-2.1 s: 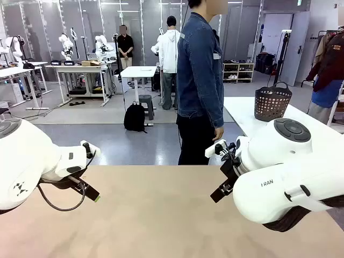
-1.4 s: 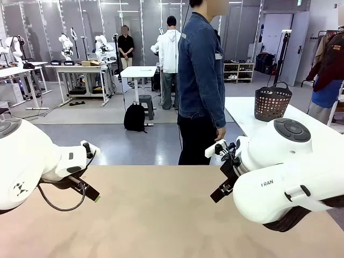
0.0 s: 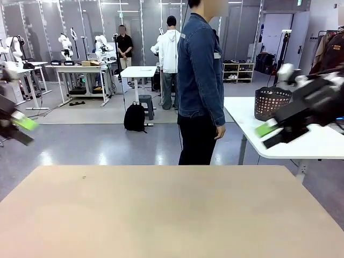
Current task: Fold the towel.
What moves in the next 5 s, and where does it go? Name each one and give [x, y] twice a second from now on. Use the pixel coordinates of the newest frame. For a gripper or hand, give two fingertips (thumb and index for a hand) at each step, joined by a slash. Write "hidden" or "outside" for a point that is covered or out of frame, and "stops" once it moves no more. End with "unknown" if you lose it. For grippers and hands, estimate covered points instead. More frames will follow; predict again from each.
black perforated basket: [273, 104] [273, 104] [273, 104] [273, 104] [270, 103] [251, 104] [216, 119] [220, 135] [231, 147] [240, 156] [249, 164]
pink towel: [271, 106] [271, 106] [271, 106] [271, 106] [269, 105] [251, 106] [217, 120] [220, 136] [229, 139] [232, 124] [234, 108]
hand on the left: [224, 134]/[217, 139] [221, 134]/[214, 139] [219, 133]/[212, 138] [234, 119]/[232, 124] [264, 91]/[269, 99] [241, 100]/[244, 108] [196, 104]/[201, 117] [195, 111]/[199, 126] [201, 112]/[205, 128] [202, 102]/[206, 117] [203, 92]/[208, 106]
hand on the right: outside outside outside outside outside [214, 113]/[212, 118] [209, 104]/[214, 107] [222, 110]/[233, 112] [237, 119]/[251, 120] [248, 126]/[262, 129] [259, 132]/[273, 138]
robot's left gripper: [28, 129]/[29, 143] outside outside stops
robot's right gripper: [268, 148]/[263, 134] outside outside outside stops

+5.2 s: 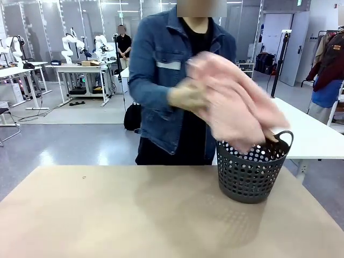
pink towel: [235, 102] [146, 110] [154, 180] [164, 193] [169, 191] [175, 188] [170, 180] [166, 172] [164, 174] [151, 161] [145, 162]
hand on the left: [203, 88]/[209, 102] [127, 82]/[129, 94] [151, 145]/[149, 159] [164, 148]/[161, 163] [169, 132]/[165, 148] [174, 117]/[169, 132] [152, 116]/[148, 131] [130, 115]/[127, 129] [109, 132]/[107, 141] [82, 115]/[77, 128] [68, 112]/[62, 126]
hand on the right: [263, 135]/[278, 141] [265, 134]/[285, 138] [224, 116]/[236, 119] [203, 113]/[210, 117] [191, 116]/[193, 122] [178, 118]/[176, 126] [182, 119]/[181, 127] [186, 121]/[186, 129] [187, 134]/[186, 141] [203, 115]/[198, 127] [209, 119]/[204, 130]

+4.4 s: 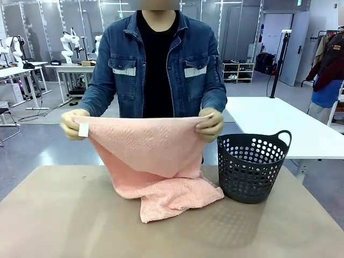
pink towel: [153, 161] [146, 162] [145, 160] [147, 157] [154, 154] [155, 152] stops
hand on the left: [85, 116]/[81, 128] [71, 113]/[65, 127] [68, 110]/[65, 122] [71, 106]/[71, 116] [86, 100]/[84, 112] [88, 98]/[87, 110] [89, 96]/[89, 108] [90, 95]/[90, 107] stops
hand on the right: [202, 114]/[197, 126] [207, 119]/[203, 129] [210, 115]/[206, 125] [213, 110]/[210, 120] [225, 107]/[221, 117] [228, 104]/[224, 113] [230, 102]/[226, 111] [231, 101]/[228, 110] [231, 99]/[228, 107] [231, 98]/[228, 105] [232, 98]/[229, 104]
robot's left gripper: outside outside outside outside outside outside outside/[1, 53] [27, 75]/[52, 52] [70, 82]/[88, 63] [83, 91]/[98, 74] [88, 100]/[102, 83]
robot's right gripper: outside outside outside [340, 88]/outside [303, 82]/[310, 101] [308, 81]/[318, 100] [287, 81]/[297, 101] [227, 82]/[233, 105] [217, 73]/[222, 94] [215, 85]/[220, 102] [215, 94]/[220, 110]

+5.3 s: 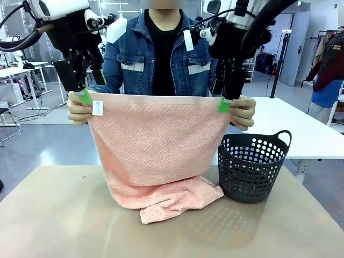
pink towel: [157, 150] [157, 150] [157, 150] [157, 150] [157, 150] [157, 150] [157, 150] [157, 150] [157, 142] [157, 132] [158, 137]
hand on the left: [90, 94]/[91, 105] [89, 96]/[89, 108] [88, 96]/[89, 107] [88, 96]/[89, 107] [88, 100]/[90, 111] [91, 123]/[94, 137] [99, 145]/[102, 160] [117, 157]/[120, 170] [101, 118]/[104, 130] [88, 70]/[89, 81] [87, 77]/[89, 88]
hand on the right: [233, 98]/[230, 104] [233, 98]/[230, 105] [234, 99]/[230, 106] [235, 99]/[231, 106] [235, 99]/[231, 106] outside outside outside outside [201, 68]/[203, 78] [210, 75]/[212, 85]
robot's left gripper: [89, 104]/[103, 86] [92, 112]/[106, 95] [100, 118]/[106, 110] [103, 117]/[104, 116] stops
robot's right gripper: [216, 96]/[221, 112] [216, 103]/[219, 119] [216, 116]/[219, 127] [216, 122]/[217, 127] [215, 123]/[215, 124] stops

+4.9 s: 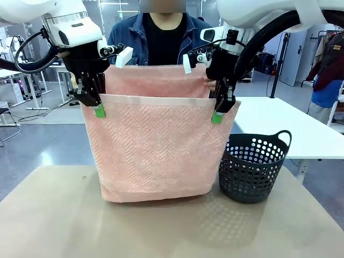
pink towel: [157, 133] [158, 147] [158, 148] [158, 149] [158, 149] [158, 149] [158, 145] [157, 145] [155, 142] stops
hand on the left: [88, 71]/[89, 82] [83, 94]/[83, 106] [77, 91]/[69, 106] [82, 94]/[85, 108] [84, 94]/[92, 108] [82, 94]/[92, 108] [82, 93]/[90, 105] [84, 92]/[90, 102] [81, 87]/[87, 98] [80, 85]/[87, 95] [77, 85]/[84, 94]
hand on the right: [205, 69]/[207, 80] [225, 94]/[231, 103] [234, 95]/[240, 108] [233, 97]/[233, 107] [232, 98]/[229, 106] [232, 98]/[228, 106] [232, 94]/[227, 104] [226, 88]/[221, 98] [225, 84]/[220, 92] [228, 78]/[223, 85] [228, 76]/[223, 84]
robot's left gripper: [103, 116]/[103, 116] [103, 116]/[103, 116] [103, 116]/[103, 116] [103, 116]/[104, 116] [103, 116]/[104, 116] [101, 119]/[106, 112] [98, 115]/[105, 106] [90, 92]/[101, 73] [95, 81]/[104, 62] [100, 91]/[109, 72] [105, 102]/[113, 87]
robot's right gripper: [215, 123]/[215, 123] [215, 123]/[215, 123] [215, 123]/[215, 123] [215, 123]/[215, 123] [215, 123]/[215, 123] [215, 121]/[215, 125] [215, 111]/[218, 124] [219, 80]/[221, 98] [216, 74]/[218, 93] [206, 78]/[208, 95] [203, 88]/[206, 104]

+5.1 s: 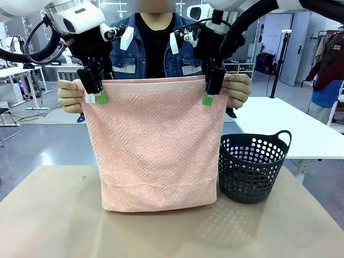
pink towel: [155, 141] [154, 142] [153, 141] [152, 142] [152, 135] [152, 123] [151, 111] [151, 111] [151, 113] stops
hand on the left: [77, 85]/[84, 94] [77, 86]/[84, 95] [76, 84]/[84, 93] [94, 120]/[102, 132] [118, 180]/[114, 191] [107, 152]/[107, 163] [90, 88]/[90, 100] [81, 79]/[77, 91] [81, 83]/[87, 93] [81, 84]/[91, 94] [82, 84]/[92, 94]
hand on the right: [227, 76]/[223, 84] [226, 78]/[221, 85] [224, 79]/[219, 85] [207, 118]/[199, 128] [192, 172]/[189, 181] [204, 147]/[205, 156] [213, 86]/[216, 97] [224, 79]/[226, 88] [221, 82]/[216, 91] stops
robot's left gripper: [108, 102]/[113, 92] [109, 103]/[111, 98] [108, 99]/[109, 98] [108, 100]/[108, 100] [108, 100]/[108, 100] [108, 100]/[108, 99] [108, 100]/[108, 99] [108, 100]/[108, 99] [108, 100]/[108, 99] [108, 100]/[108, 99] [106, 103]/[110, 95]
robot's right gripper: [203, 94]/[205, 105] [202, 101]/[203, 105] [201, 104]/[202, 106] [201, 105]/[201, 106] [200, 105]/[200, 105] [200, 105]/[200, 105] [200, 105]/[200, 105] [200, 105]/[200, 105] [200, 105]/[200, 105] [199, 105]/[200, 105] [199, 101]/[200, 108]

